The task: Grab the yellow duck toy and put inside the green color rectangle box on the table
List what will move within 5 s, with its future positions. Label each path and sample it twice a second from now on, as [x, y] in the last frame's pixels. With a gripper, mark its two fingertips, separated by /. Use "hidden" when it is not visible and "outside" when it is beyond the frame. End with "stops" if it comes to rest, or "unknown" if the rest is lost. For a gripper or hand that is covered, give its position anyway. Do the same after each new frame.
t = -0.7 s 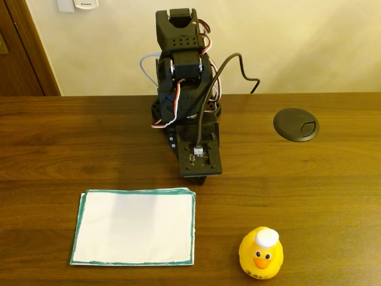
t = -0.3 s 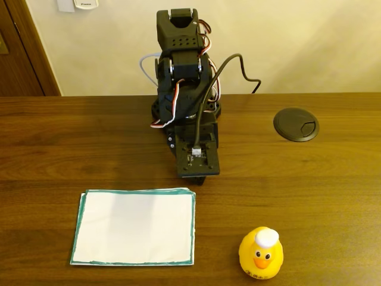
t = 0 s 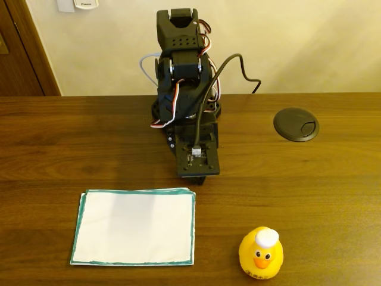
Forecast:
yellow rubber duck: [261, 253] [261, 253] [261, 253] [261, 253] [261, 253] [261, 253] [266, 251] [246, 243] [209, 233] [171, 223] [157, 219]
gripper: [194, 179]/[194, 179] [194, 179]/[193, 179] [197, 180]/[179, 179] [189, 158]/[163, 156] [264, 202]/[221, 214] [291, 235]/[246, 251] [287, 249]/[251, 261] [263, 233]/[253, 236] [168, 198]/[158, 198] [171, 216]/[141, 217] [178, 179]/[163, 178]

